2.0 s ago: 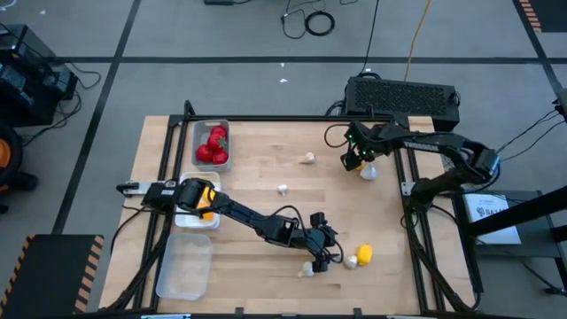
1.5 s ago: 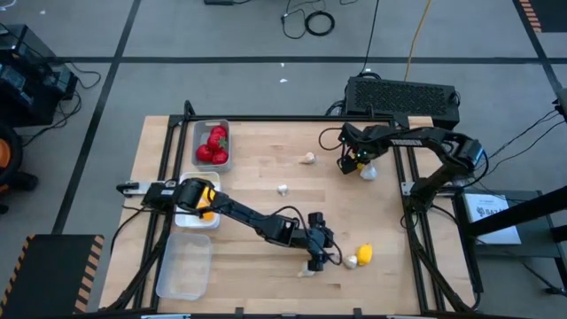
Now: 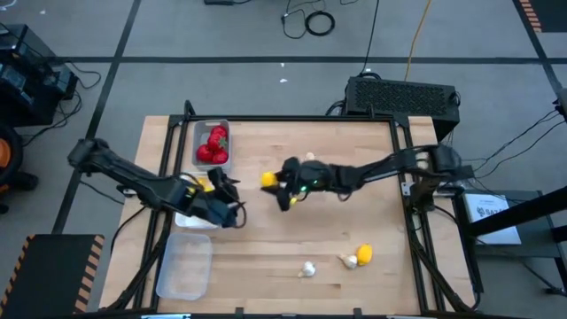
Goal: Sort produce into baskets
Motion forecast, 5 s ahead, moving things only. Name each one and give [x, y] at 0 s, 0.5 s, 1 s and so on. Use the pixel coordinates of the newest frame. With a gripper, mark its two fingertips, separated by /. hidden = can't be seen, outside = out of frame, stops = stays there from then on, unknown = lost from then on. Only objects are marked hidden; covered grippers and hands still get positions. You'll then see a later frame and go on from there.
yellow lemon: [268, 180] [248, 191] [227, 203] [213, 211] stops
robot's left gripper: [240, 181]/[246, 201] [211, 148]/[225, 163] [210, 149]/[224, 163] [210, 150]/[224, 165] [213, 152]/[227, 167] [232, 168]/[243, 185] [240, 175]/[249, 193] [244, 176]/[253, 194] stops
robot's right gripper: [262, 187]/[266, 179] [215, 203]/[218, 193] [198, 209]/[202, 197] [213, 216]/[217, 199] [236, 213]/[238, 195] [310, 251]/[311, 231] [342, 286]/[339, 263] [392, 257]/[377, 240] [380, 256]/[364, 242] [372, 264]/[356, 250] [371, 263]/[355, 249]

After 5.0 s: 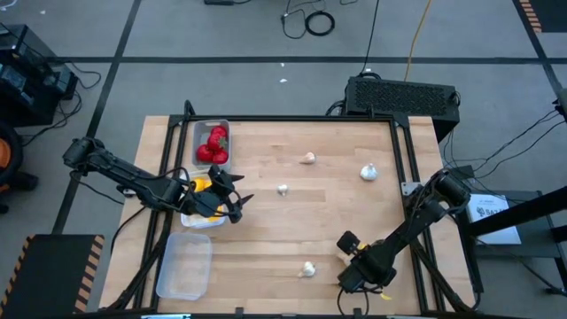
yellow lemon: [364, 253] hidden hidden hidden [311, 238] [299, 219] [296, 209] [290, 208] [287, 208] [283, 206] [280, 205]
robot's left gripper: [245, 177]/[254, 195] [246, 177]/[255, 195] [246, 178]/[255, 196] [248, 179]/[257, 196] [283, 218]/[285, 235] [289, 211]/[293, 226] [294, 202]/[298, 216] [295, 199]/[300, 213] [296, 203]/[299, 213] [297, 205]/[299, 216] [261, 194]/[266, 205]
robot's right gripper: [371, 263]/[355, 249] [370, 260]/[357, 246] [368, 258]/[361, 247] [362, 264]/[355, 252] [310, 239]/[307, 229] [298, 221]/[298, 209] [296, 215]/[297, 203] [289, 215]/[289, 203] [288, 215]/[288, 204] [289, 220]/[288, 205] [310, 213]/[309, 196]

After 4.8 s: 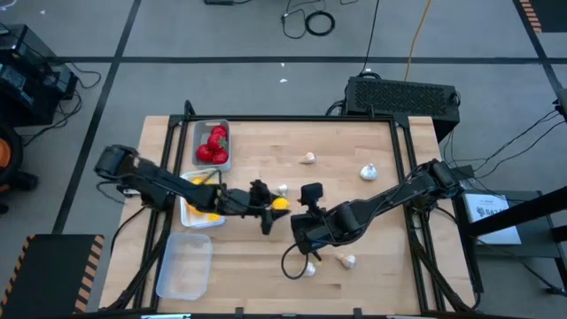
yellow lemon: [280, 205] hidden hidden hidden hidden hidden hidden hidden [206, 204] stops
robot's left gripper: [286, 200]/[290, 211] [221, 193]/[229, 202] [201, 188]/[213, 200] [214, 179]/[226, 190] [236, 190]/[243, 199] [235, 211]/[235, 211] [230, 222]/[230, 222] [270, 203]/[270, 204] [279, 181]/[283, 196] stops
robot's right gripper: [300, 217]/[298, 200] [312, 211]/[313, 196] [312, 211]/[313, 197] [318, 212]/[319, 198] [319, 217]/[321, 203] [319, 218]/[321, 204] [316, 219]/[318, 205] [330, 218]/[334, 205] [338, 235]/[344, 223] [339, 225]/[346, 214] [338, 226]/[345, 214]

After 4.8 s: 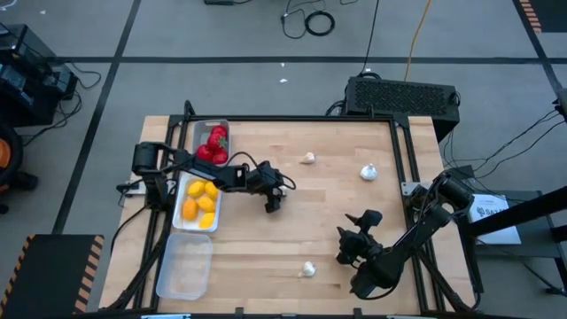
small garlic bulb: [283, 190] [283, 190] [278, 207] hidden hidden hidden hidden [200, 263] stops
robot's left gripper: [282, 181]/[286, 196] [283, 184]/[285, 194] [285, 200]/[285, 205] [221, 247]/[221, 252] [198, 253]/[201, 261] [212, 269]/[214, 278] [270, 278]/[264, 290] [317, 309]/outside [323, 307]/outside [330, 295]/[324, 307] [320, 270]/[317, 281]
robot's right gripper: [339, 225]/[346, 214] [335, 231]/[342, 219] [335, 243]/[342, 230] [333, 246]/[339, 232] [333, 246]/[338, 232] [332, 245]/[337, 232] [331, 245]/[336, 232] [335, 260]/[341, 246] stops

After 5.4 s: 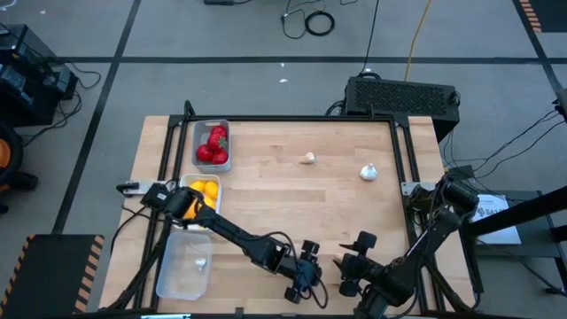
robot's left gripper: [321, 271]/[317, 283] [320, 261]/[314, 280] [314, 257]/[309, 277] [313, 259]/[309, 276] [305, 265]/[302, 277] [235, 245]/[234, 258] [200, 252]/[199, 264] [197, 235]/[198, 248] [196, 241]/[197, 255] [193, 245]/[194, 260] [197, 242]/[197, 257]

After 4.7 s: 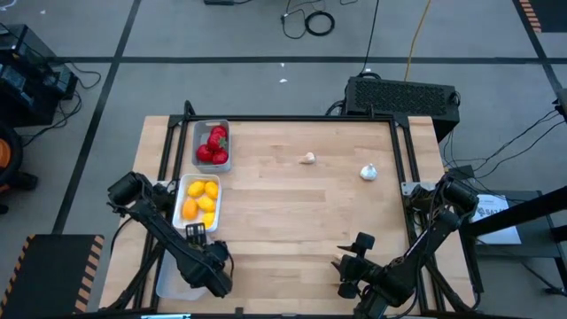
white garlic bulb: hidden hidden hidden hidden hidden [347, 261] [342, 263] [337, 264] [276, 242] hidden hidden
robot's left gripper: [196, 243]/[197, 257] [197, 238]/[198, 257] [200, 241]/[204, 261] [278, 256]/[276, 279] [333, 257]/[328, 278] [340, 248]/[337, 266] [339, 251]/[338, 261] [330, 261]/[330, 262] [268, 244]/[268, 245] [205, 238]/[205, 238] [187, 244]/[187, 245]
robot's right gripper: [333, 260]/[338, 246] [333, 260]/[338, 246] [333, 260]/[338, 246] [333, 261]/[337, 247] [343, 267]/[347, 253] [356, 257]/[362, 244] [355, 257]/[361, 243] [355, 257]/[361, 244] [353, 257]/[359, 243] stops

